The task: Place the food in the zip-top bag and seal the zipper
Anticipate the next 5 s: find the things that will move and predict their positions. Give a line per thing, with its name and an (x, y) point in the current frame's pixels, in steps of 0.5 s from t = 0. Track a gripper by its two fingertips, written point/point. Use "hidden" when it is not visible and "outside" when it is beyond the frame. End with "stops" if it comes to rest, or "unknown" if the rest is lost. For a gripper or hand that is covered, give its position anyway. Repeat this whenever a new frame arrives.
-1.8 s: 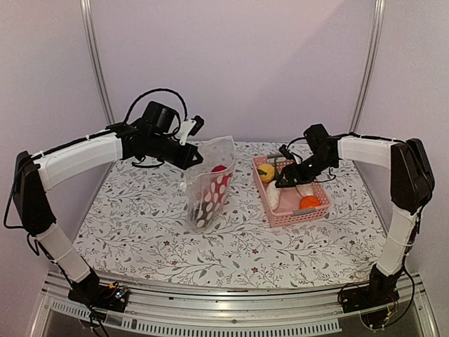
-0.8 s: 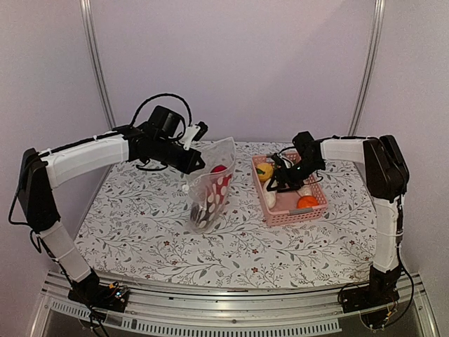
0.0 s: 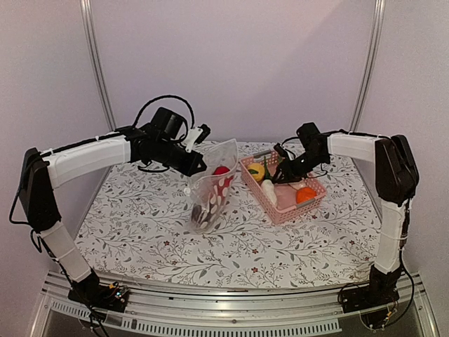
clear polka-dot zip-top bag: (212, 185) (213, 185) (214, 186) (215, 187) (224, 191) (225, 203) (223, 208) stops
white radish with long leaves: (269, 187) (269, 188) (269, 190) (274, 172) (266, 138) (233, 157) (217, 181) (213, 200) (218, 207) (221, 212) (223, 213)
red round fruit: (222, 177) (224, 178) (224, 178) (226, 178) (235, 186) (241, 198) (242, 204) (242, 206) hidden hidden (242, 201)
red round fruit: (216, 194) (218, 194) (218, 194) (219, 194) (225, 195) (226, 202) (226, 206) (225, 207) hidden hidden (229, 199)
robot's left gripper: (206, 169)/(206, 169) (206, 171)/(206, 171) (206, 172)/(206, 172) (207, 173)/(207, 173) (224, 172)/(224, 172) (230, 187)/(230, 187) (227, 189)/(227, 189) (226, 188)/(226, 188) (226, 189)/(226, 189) (225, 185)/(225, 185) (223, 184)/(223, 184)
robot's right gripper: (273, 182)/(277, 182) (269, 187)/(279, 187) (262, 193)/(271, 194) (271, 179)/(279, 179) (268, 143)/(272, 136) (248, 171)/(244, 151) (236, 204)/(229, 185) (234, 209)/(229, 193) (238, 220)/(232, 205) (232, 215)/(224, 193) (230, 200)/(226, 171)

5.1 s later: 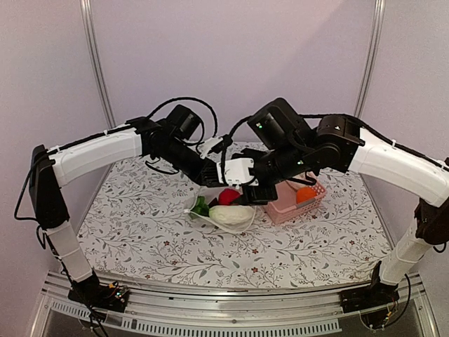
clear polka-dot zip-top bag: (221, 209) (221, 208) (221, 207) (218, 209) (215, 199) (215, 199) (215, 199) (213, 197) (218, 199) stops
white radish with long leaves: (223, 213) (222, 213) (222, 211) (214, 207) (209, 214) (209, 215) (210, 217) (210, 216) (214, 218) stops
red round fruit: (242, 201) (242, 201) hidden (246, 223) (242, 212) (242, 212) (241, 209) (237, 206) (240, 208) stops
red round fruit: (229, 199) (229, 199) (226, 199) (236, 230) (228, 215) (227, 214) (227, 211) (223, 208) stops
robot's left gripper: (222, 184)/(222, 184) (220, 183)/(220, 183) (219, 181)/(219, 181) (216, 168)/(216, 168) (217, 172)/(217, 172) (217, 172)/(217, 172) (217, 173)/(217, 173) (213, 170)/(213, 170) (219, 175)/(219, 175) stops
robot's right gripper: (231, 203)/(227, 177) (240, 241)/(234, 221) (234, 230)/(233, 229) (225, 196)/(225, 196) (224, 203)/(224, 202) (226, 208)/(224, 191) (267, 144)/(270, 125) (286, 159)/(293, 151) (292, 175)/(299, 167) (291, 181)/(298, 174) (289, 185)/(300, 175)

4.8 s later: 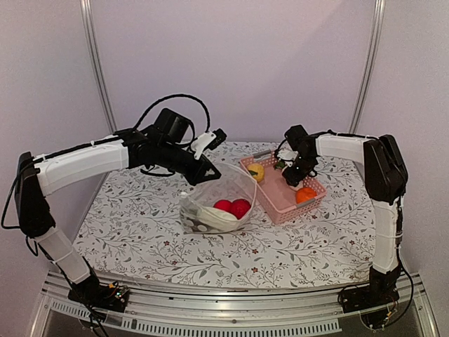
white radish with short leaves: (290, 177) (289, 178) (289, 178) (289, 178) (290, 176) (284, 150) (250, 162) (224, 190) (225, 204) (226, 210) (227, 212)
robot's right gripper: (290, 183)/(300, 174) (285, 177)/(296, 167) (284, 176)/(295, 168) (285, 179)/(294, 172) (287, 175)/(295, 169) (283, 142)/(289, 135) (258, 162)/(255, 146) (225, 203)/(221, 187) (231, 209)/(228, 194) (223, 215)/(220, 201) (226, 217)/(220, 195)

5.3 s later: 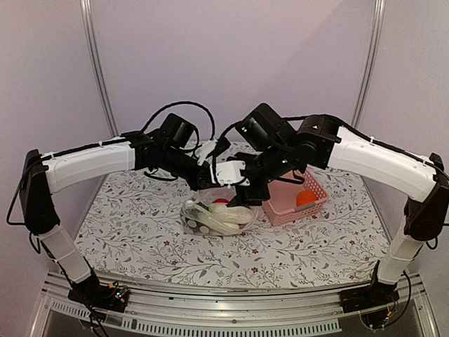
orange fruit: (307, 199) (307, 199) (307, 199) (306, 200) (306, 200) (308, 202) (309, 202) (307, 203) (305, 195) (297, 170) (277, 155)
robot's right gripper: (229, 206)/(224, 181) (257, 173)/(257, 148) (290, 171)/(296, 157) (297, 192)/(306, 179) (303, 203)/(313, 190) (305, 204)/(315, 193) (306, 198)/(313, 190) (306, 207)/(317, 194) (304, 205)/(314, 194) (296, 163)/(306, 152) (279, 163)/(279, 146)

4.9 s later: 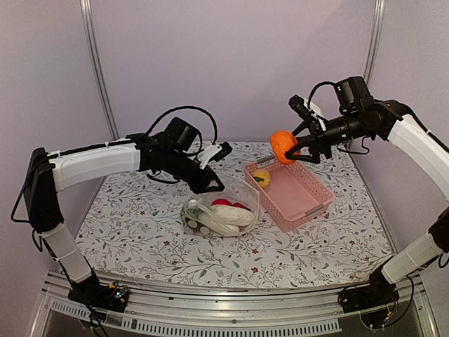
orange fruit: (284, 147) (245, 188) (235, 213) (235, 219) (231, 228) (230, 230) (229, 230) (229, 231) (229, 233) stops
robot's right gripper: (286, 155)/(289, 140) (245, 199)/(243, 179) (240, 223)/(237, 199) (245, 233)/(241, 200) (247, 208)/(245, 172) (287, 146)/(297, 123) (296, 158)/(308, 146) (281, 173)/(291, 165) (265, 173)/(274, 167) (258, 179)/(269, 173) (259, 181)/(269, 176)

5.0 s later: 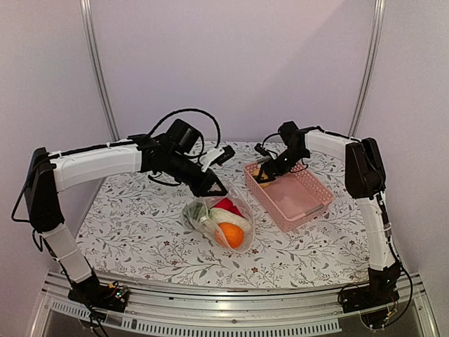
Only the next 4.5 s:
orange fruit: (229, 235) (229, 235) (229, 235) (229, 235) (229, 235) (229, 234) (226, 232) (223, 228) (221, 224) hidden
yellow lemon with leaf: (262, 178) (266, 178) (270, 158) (243, 189) (227, 214) (216, 214) (211, 211) (206, 206) (204, 206) (202, 207)
red round fruit: (234, 214) (234, 214) (234, 214) (234, 214) hidden hidden (244, 211) hidden hidden hidden
robot's left gripper: (226, 194)/(226, 194) (226, 194)/(226, 194) (226, 194)/(226, 194) (225, 193)/(225, 193) (225, 193)/(225, 193) (226, 192)/(226, 192) (224, 182)/(224, 182) (220, 179)/(220, 179) stops
robot's right gripper: (259, 181)/(269, 176) (263, 183)/(273, 178) (274, 155)/(282, 147) (245, 209)/(243, 188) (234, 222)/(234, 200) (220, 227)/(219, 198) (221, 209)/(223, 171) (230, 241)/(222, 215) (228, 260)/(222, 237) (215, 243)/(214, 234)

